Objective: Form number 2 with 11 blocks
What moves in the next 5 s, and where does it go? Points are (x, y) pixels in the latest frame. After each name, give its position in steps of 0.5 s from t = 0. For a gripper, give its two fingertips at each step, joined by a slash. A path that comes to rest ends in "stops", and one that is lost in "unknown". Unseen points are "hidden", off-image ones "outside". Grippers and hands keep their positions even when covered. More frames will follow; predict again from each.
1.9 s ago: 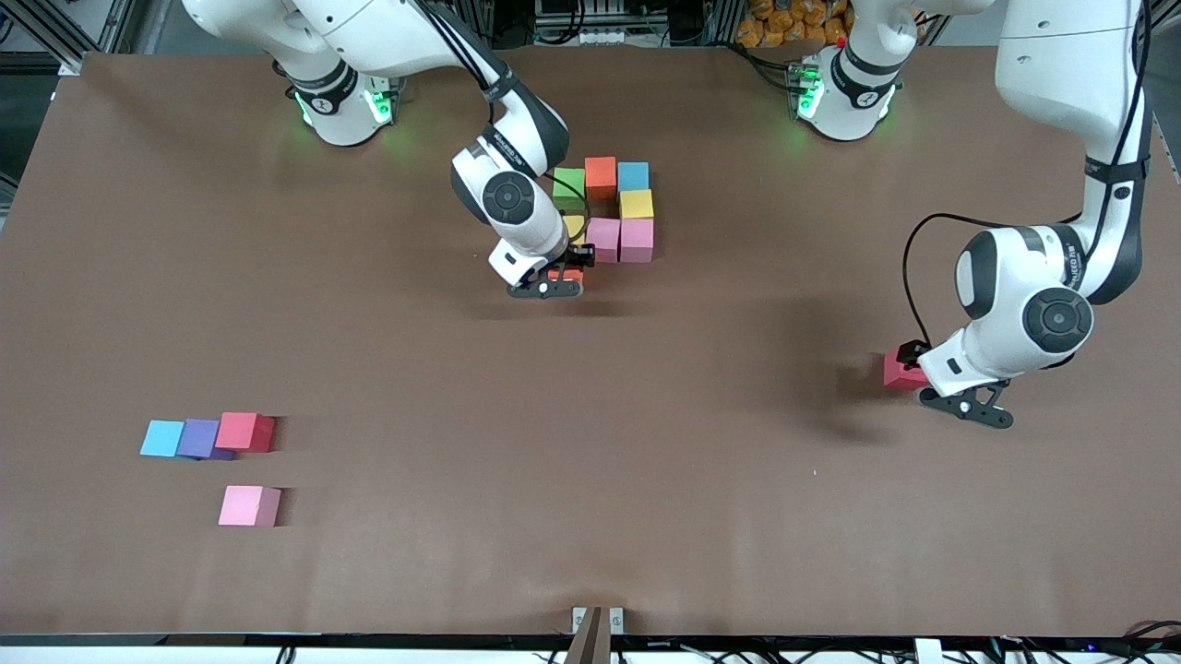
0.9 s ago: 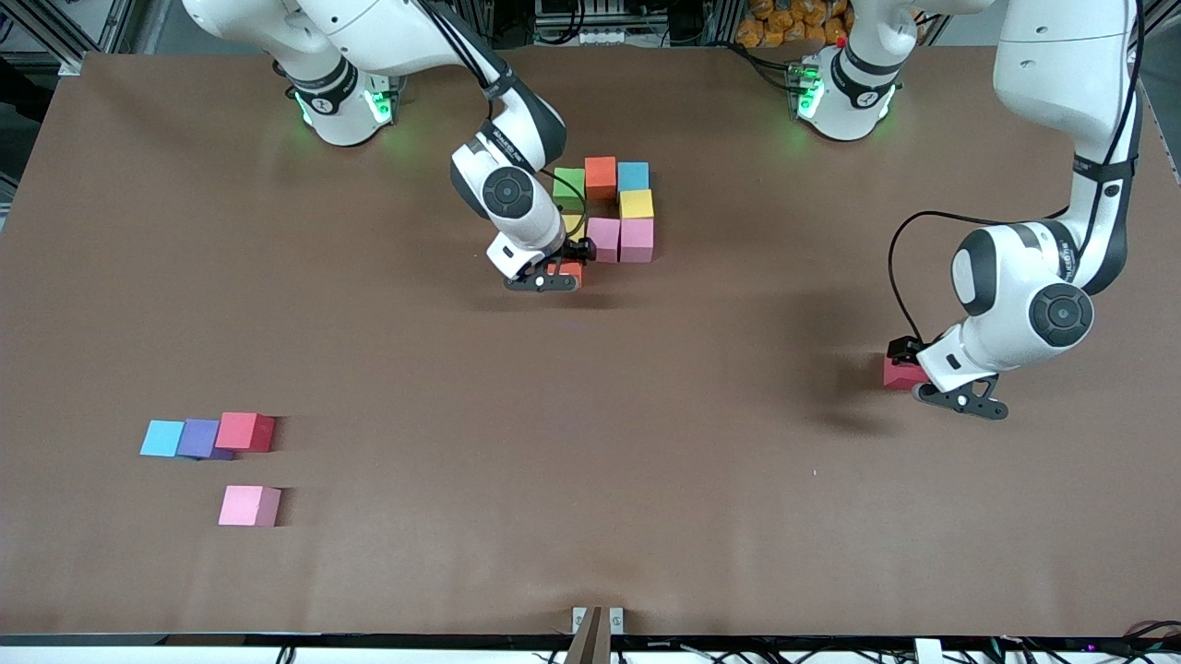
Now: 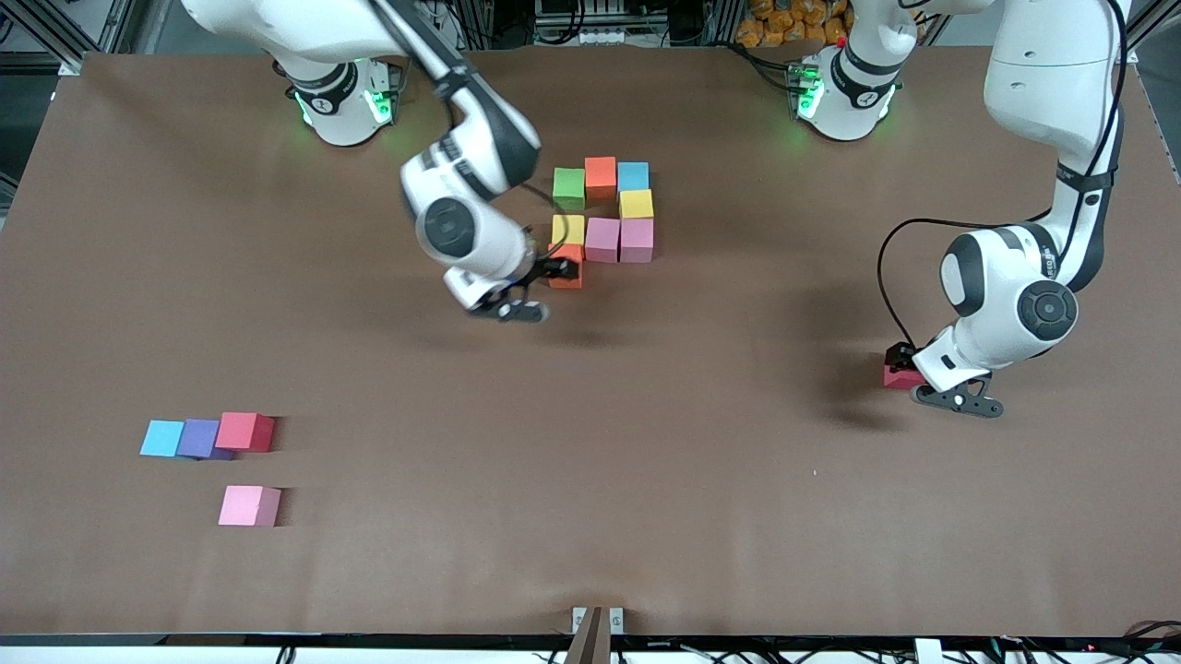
red block: (902, 373) (870, 385) (816, 386) hidden (666, 341) (640, 336) (612, 328) (590, 319) (581, 313) (573, 305) (569, 300)
robot's left gripper: (893, 369)/(939, 378) (876, 383)/(908, 389) (808, 384)/(840, 391) (726, 353)/(758, 361) (645, 335)/(678, 341) (610, 330)/(642, 332) (587, 328)/(618, 329) (572, 318)/(602, 318) (562, 314)/(592, 314) (555, 305)/(585, 305) (553, 301)/(582, 302)
robot's right gripper: (521, 271)/(568, 274) (407, 350)/(460, 342) (328, 405)/(379, 379) (286, 446)/(328, 407) (253, 484)/(288, 435) (219, 480)/(255, 435) (217, 438)/(247, 396) (226, 458)/(246, 409) (239, 471)/(251, 420) (255, 466)/(266, 416) (243, 465)/(261, 417)

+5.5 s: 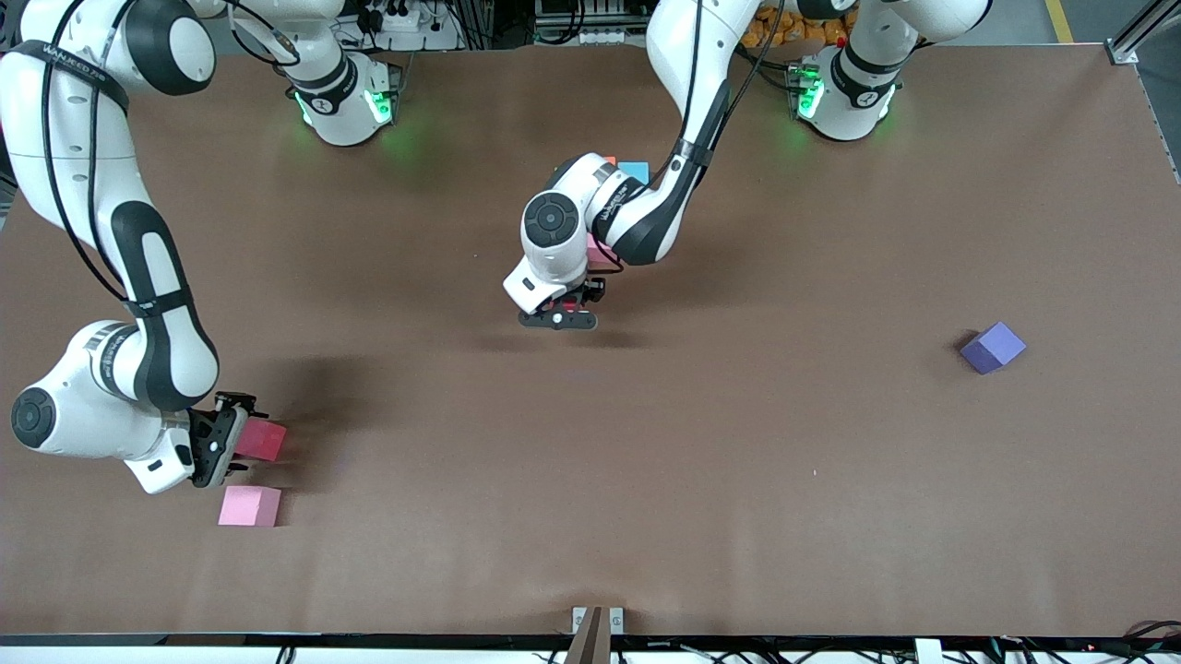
red block: (258, 439) (258, 439) (258, 439) (258, 439) (266, 438) (292, 434) (318, 430) (352, 426) (421, 409) (486, 385) (538, 350)
robot's left gripper: (550, 299)/(579, 300) (549, 297)/(578, 299) (548, 298)/(577, 300) (540, 298)/(586, 301) (528, 298)/(577, 301) (558, 310)/(614, 312) (627, 328)/(689, 323) (779, 339)/(846, 335) (894, 340)/(961, 332) (981, 326)/(1047, 318) (986, 325)/(1061, 318)
robot's right gripper: (243, 465)/(262, 417) (243, 465)/(262, 417) (243, 465)/(262, 417) (243, 465)/(263, 417) (244, 464)/(263, 418) (260, 451)/(272, 421) (295, 446)/(305, 415) (345, 439)/(354, 408) (411, 423)/(420, 392) (480, 399)/(488, 367) (564, 369)/(569, 336)

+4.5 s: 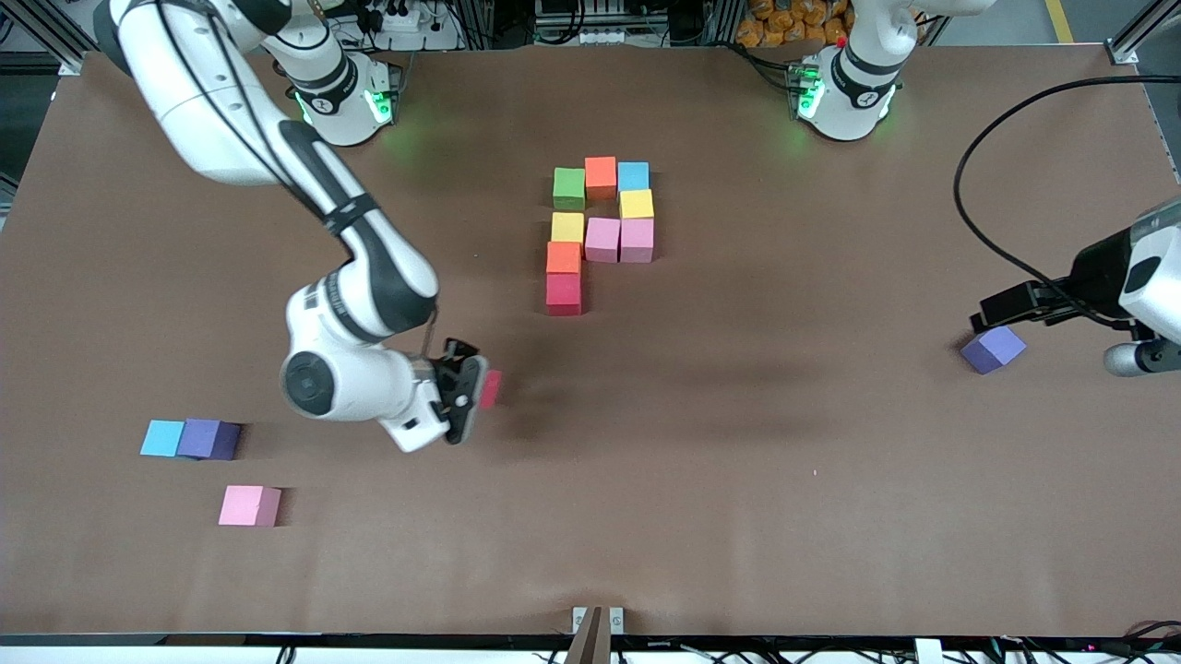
red block: (482, 387) (534, 353) (587, 318) (613, 294) (604, 295) (597, 295) stops
robot's left gripper: (977, 327)/(1042, 318) (983, 325)/(1058, 318) (1008, 324)/(1080, 320) (973, 317)/(1040, 318) (949, 321)/(1010, 323) (965, 335)/(1021, 331) (978, 340)/(1028, 330) (999, 357)/(1039, 332) (1005, 361)/(1042, 332) (1001, 364)/(1033, 334) (995, 364)/(1026, 334)
robot's right gripper: (474, 401)/(482, 369) (558, 371)/(563, 339) (614, 336)/(615, 305) (612, 306)/(612, 278) (603, 306)/(605, 278) (596, 308)/(598, 281) (595, 310)/(597, 283) (594, 311)/(597, 284) (594, 312)/(596, 285) (590, 319)/(596, 276) (574, 312)/(581, 267)

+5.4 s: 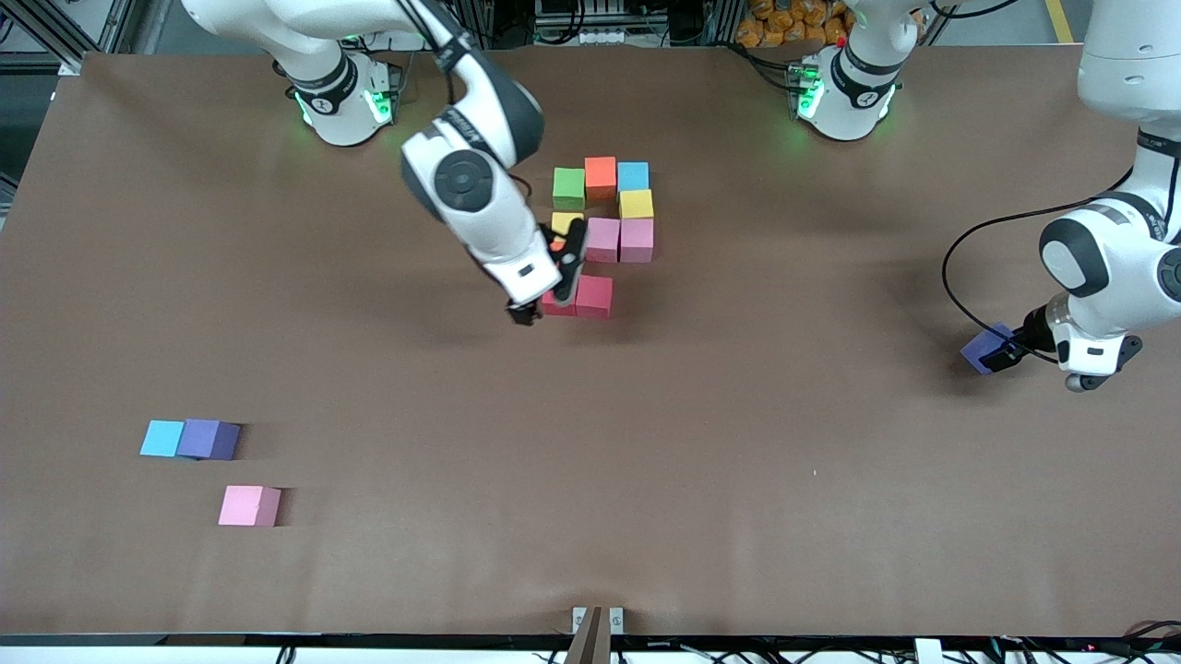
purple block: (989, 349) (968, 357) (916, 365) (840, 352) (757, 332) (697, 316) (660, 303) (638, 298) (634, 301) stops
robot's left gripper: (987, 363)/(1015, 337) (963, 369)/(984, 352) (914, 377)/(933, 358) (841, 369)/(854, 343) (750, 347)/(756, 318) (683, 328)/(687, 299) (649, 314)/(650, 285) (641, 309)/(642, 280) (638, 313)/(640, 285) stops
robot's right gripper: (536, 315)/(549, 266) (412, 357)/(444, 308) (245, 365)/(294, 325) (130, 294)/(191, 275) (60, 253)/(136, 242) (50, 256)/(128, 247) (53, 251)/(124, 247) (18, 247)/(92, 245) stops

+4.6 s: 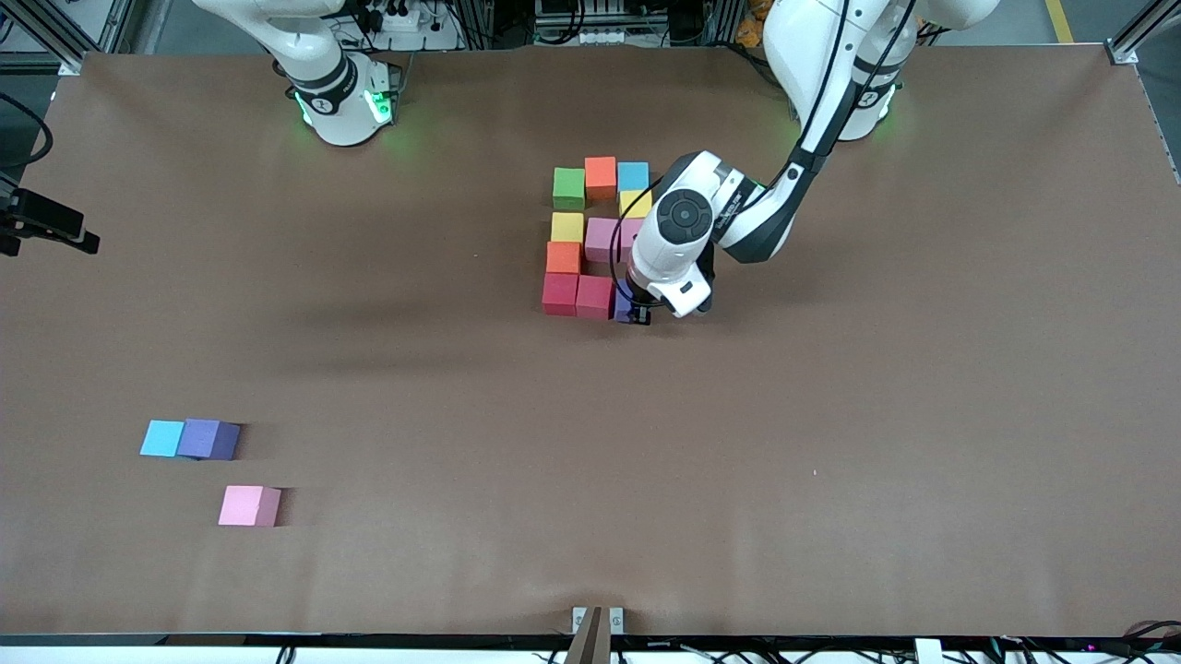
robot's left gripper: (632, 315)/(634, 287) (631, 318)/(633, 291) (630, 318)/(632, 291) (629, 320)/(630, 292) (624, 332)/(626, 287) (627, 341)/(630, 295) (661, 367)/(668, 316) (686, 391)/(706, 343) (743, 388)/(791, 359) (851, 370)/(919, 360) (948, 319)/(1024, 312)

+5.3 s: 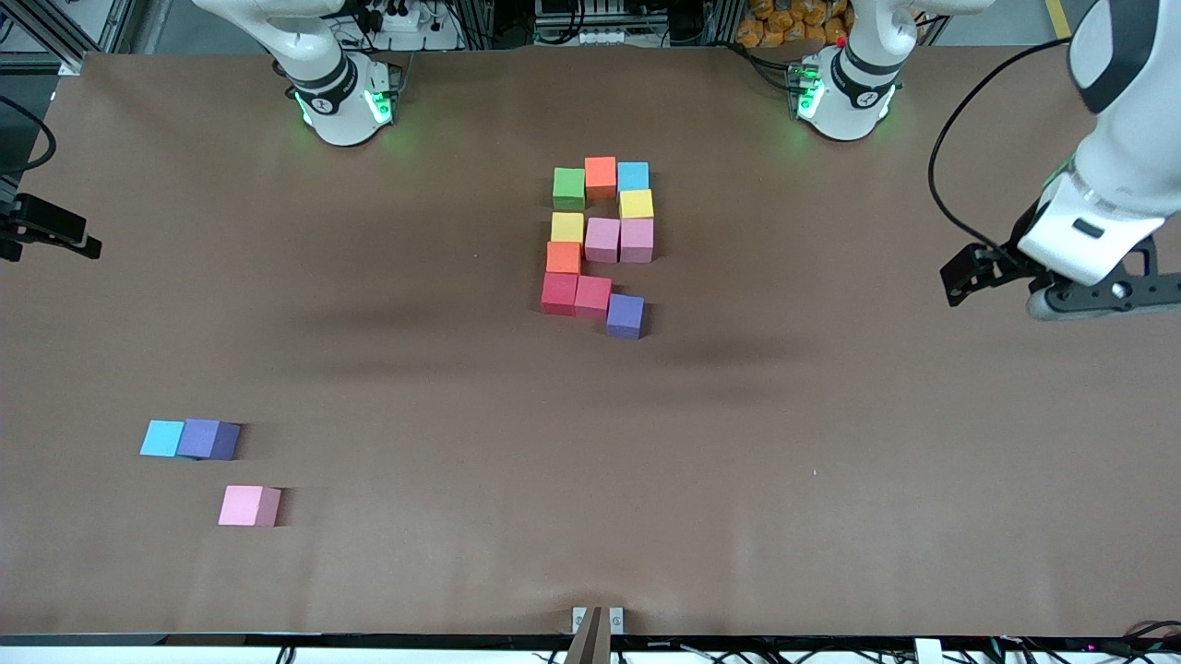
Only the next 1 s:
robot's left gripper: (953, 301)/(1029, 294) (956, 258)/(1030, 252) (953, 234)/(1028, 229)
robot's right gripper: (25, 255)/(99, 252) (21, 245)/(95, 246) (12, 216)/(88, 217)

